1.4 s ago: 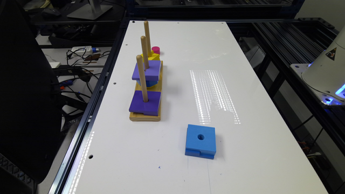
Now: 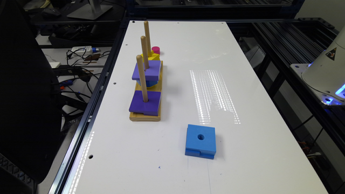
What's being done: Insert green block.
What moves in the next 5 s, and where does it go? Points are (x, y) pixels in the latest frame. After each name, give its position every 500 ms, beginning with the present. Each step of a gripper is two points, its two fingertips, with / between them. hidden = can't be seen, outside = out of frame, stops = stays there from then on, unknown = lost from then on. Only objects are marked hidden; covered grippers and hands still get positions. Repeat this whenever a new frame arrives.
green block: hidden hidden (168, 16) (166, 22) (162, 34) (157, 45) (157, 45) (157, 46) (157, 46) (155, 46) (151, 48)
white robot gripper: outside outside (163, 31)/(165, 15) (161, 37)/(163, 21) (157, 48)/(159, 32) (153, 59)/(156, 43) (153, 60)/(156, 43) (153, 61)/(156, 44) (153, 61)/(156, 44) (151, 61)/(154, 43) (146, 63)/(150, 45)

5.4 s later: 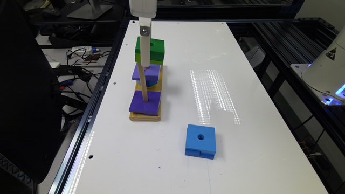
green block: (150, 51) (150, 51) (150, 51) (150, 51) (150, 51) (149, 51) (148, 51) (145, 51) (144, 51) (142, 51) (141, 51)
white robot gripper: (145, 66)/(150, 48) (145, 66)/(150, 48) (145, 66)/(150, 48) (145, 66)/(150, 48) (145, 66)/(150, 48) (144, 66)/(149, 48) (143, 66)/(148, 48) (140, 66)/(146, 48) (139, 66)/(144, 48) (137, 66)/(143, 48) (136, 66)/(142, 48)

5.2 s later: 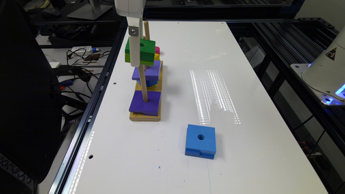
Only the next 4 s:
green block: (140, 51) (140, 51) (139, 50) (139, 50) (139, 50) (139, 51) (140, 52) (139, 54) (139, 58)

